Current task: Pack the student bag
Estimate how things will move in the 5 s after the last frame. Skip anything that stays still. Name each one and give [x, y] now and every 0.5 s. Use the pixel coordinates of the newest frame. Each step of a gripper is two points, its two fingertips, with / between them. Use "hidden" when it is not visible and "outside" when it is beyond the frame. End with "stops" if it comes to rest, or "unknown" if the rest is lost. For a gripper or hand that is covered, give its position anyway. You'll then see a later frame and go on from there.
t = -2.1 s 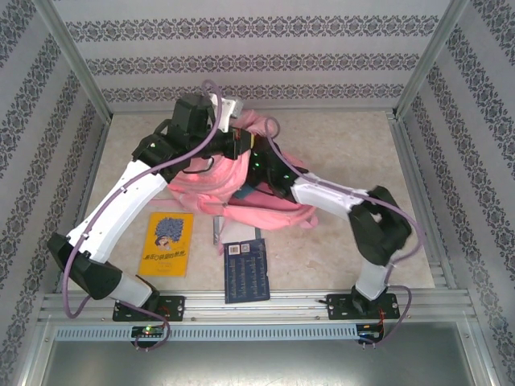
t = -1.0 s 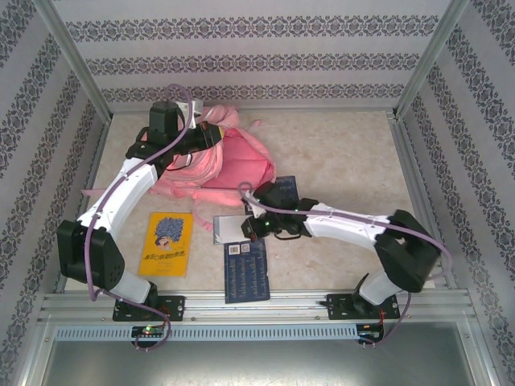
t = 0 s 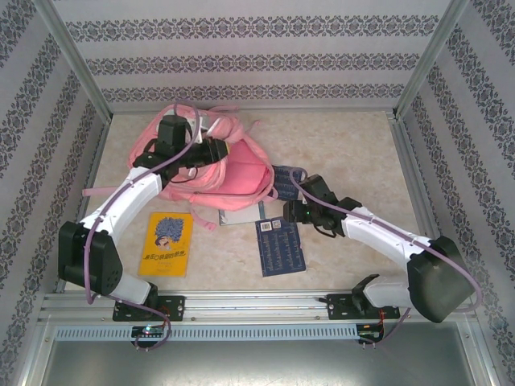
dark blue book with barcode: [281, 246] [280, 246] [280, 245] [277, 246] [275, 247] [276, 247] [278, 247] [278, 229] [275, 223] [270, 216] [265, 210]
robot's left gripper: [226, 150]/[228, 149] [233, 190]/[244, 189] [248, 247]/[257, 247] [255, 246]/[263, 245] [255, 246]/[263, 245] [256, 246]/[264, 245] [255, 246]/[264, 245] [244, 227]/[256, 225] [266, 220]/[268, 219] [254, 202]/[254, 202] [252, 201]/[252, 201]
robot's right gripper: [288, 212]/[305, 211] [294, 231]/[310, 235] [289, 239]/[302, 243] [285, 243]/[296, 247] [284, 242]/[293, 245] [281, 240]/[288, 244] [287, 243]/[289, 244] [288, 227]/[289, 228] [286, 219]/[287, 221] [287, 212]/[298, 220] [286, 206]/[292, 211]

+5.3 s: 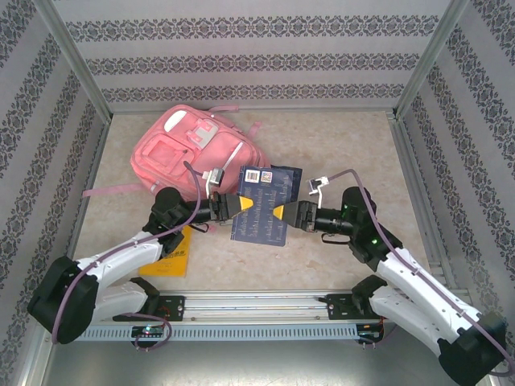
dark blue book with barcode: [262, 206] [263, 209] [264, 211] [260, 199] [255, 180] [250, 172] [250, 170] [255, 173] [264, 176] [272, 180] [297, 199]
robot's left gripper: [252, 203]/[252, 202] [254, 205]/[253, 204] [255, 212]/[255, 212] [253, 196]/[253, 196] [245, 179]/[245, 179] [240, 173]/[240, 173] [240, 172]/[240, 172] [243, 174]/[243, 174] [246, 175]/[246, 174] [250, 177]/[250, 177] [246, 179]/[254, 179]
robot's right gripper: [274, 212]/[281, 215] [275, 211]/[276, 211] [276, 220]/[276, 220] [280, 215]/[280, 216] [279, 210]/[279, 210] [272, 206]/[275, 208] [264, 191]/[266, 191] [266, 185]/[267, 186] [268, 182]/[269, 183] [269, 182]/[269, 182] [313, 205]/[314, 206]

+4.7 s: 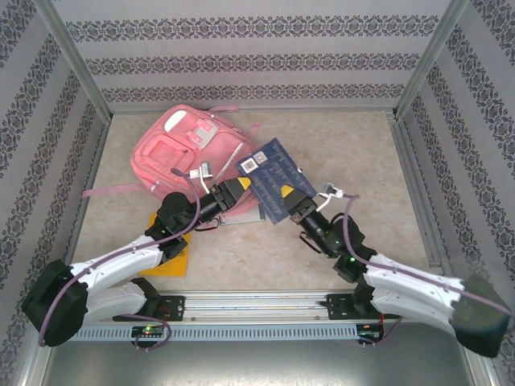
pink backpack: [201, 158] [201, 158] [201, 158] [201, 158] [208, 167] [216, 176] [222, 181] [229, 185] [226, 183] stops
dark blue book with barcode: [275, 181] [311, 211] [307, 224] [307, 226] [300, 204] [293, 181] [290, 177] [288, 176] [287, 176] [287, 176] [283, 178]
robot's left gripper: [247, 182]/[249, 180] [248, 172]/[260, 174] [219, 155]/[231, 158] [232, 167]/[233, 167] [228, 152]/[229, 152] [230, 153]/[230, 153] [239, 165]/[253, 170] [242, 163]/[258, 171] [259, 165]/[276, 177] [266, 173]/[279, 182] [260, 167]/[260, 167]
robot's right gripper: [284, 187]/[284, 188] [315, 216]/[317, 216] [310, 226]/[312, 226] [309, 228]/[312, 228] [311, 212]/[313, 213] [300, 184]/[301, 186] [291, 174]/[291, 175] [289, 174]/[289, 176] stops

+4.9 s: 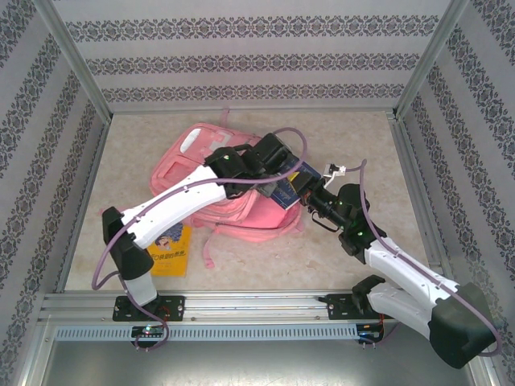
pink backpack: [224, 183] [225, 187] [225, 191] [222, 188] [219, 186] [208, 176] [203, 173] [192, 169] [186, 169] stops
dark blue book with barcode: [286, 177] [268, 181] [249, 185] hidden hidden hidden hidden hidden hidden hidden hidden
small white notebook: hidden hidden hidden hidden hidden [247, 219] [247, 219] [247, 219] [247, 219] [257, 230] [267, 241]
robot's left gripper: [266, 174]/[266, 174] [239, 154]/[239, 154] [239, 155]/[239, 156] [237, 147]/[237, 148] [236, 145]/[236, 145] [212, 131]/[212, 131] [220, 142]/[221, 142] [211, 145]/[212, 145] [210, 170]/[224, 167] [223, 204]/[237, 204] [237, 225]/[249, 226]
robot's right gripper: [288, 176]/[288, 178] [278, 207]/[279, 208] [255, 187]/[257, 188] [231, 183]/[233, 185] [205, 172]/[208, 176] [194, 165]/[206, 172] [230, 173]/[242, 176] [263, 184]/[264, 184] [259, 210]/[260, 210] [254, 208]/[255, 208] [278, 235]/[279, 235]

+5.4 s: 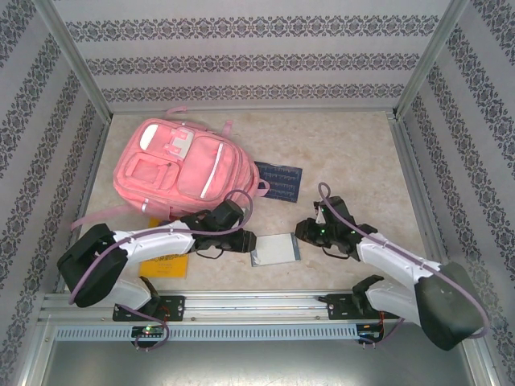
small white notebook: [275, 249] [276, 250] [276, 251] [275, 254] [274, 253] [279, 242] [283, 235] [285, 232] stops
robot's left gripper: [242, 243]/[253, 244] [249, 249]/[258, 250] [252, 249]/[260, 249] [253, 249]/[260, 249] [253, 249]/[260, 249] [247, 243]/[259, 243] [259, 236]/[267, 232] [266, 229]/[267, 228] stops
robot's right gripper: [295, 232]/[300, 234] [290, 242]/[296, 245] [286, 242]/[295, 247] [285, 247]/[291, 252] [278, 250]/[283, 254] [284, 237]/[286, 239] [287, 230]/[288, 232] stops

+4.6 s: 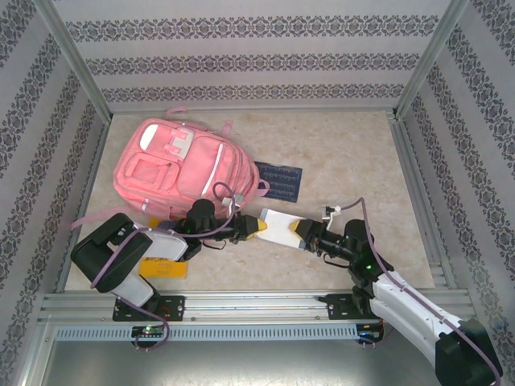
pink backpack: [186, 169] [186, 169] [186, 169] [186, 169] [186, 169] [192, 171] [206, 179] [216, 187] [220, 189] [213, 184] [213, 184]
small white notebook: [283, 229] [283, 231] [286, 231] [291, 233] [296, 235] [298, 232] [303, 209] [287, 193] [271, 178] stops
robot's left gripper: [264, 227]/[265, 226] [264, 229]/[265, 228] [263, 229]/[266, 227] [245, 176]/[255, 174] [211, 155]/[224, 152] [224, 162]/[227, 161] [235, 160]/[235, 160] [235, 157]/[235, 157] [240, 164]/[256, 172] [243, 178]/[261, 190] [249, 181]/[254, 185]
robot's right gripper: [290, 226]/[291, 230] [289, 229]/[290, 233] [289, 229]/[290, 231] [301, 236]/[302, 238] [300, 235]/[302, 237] [302, 233]/[304, 234] [307, 211]/[308, 212] [288, 191]/[290, 193] [267, 173]/[268, 176] stops

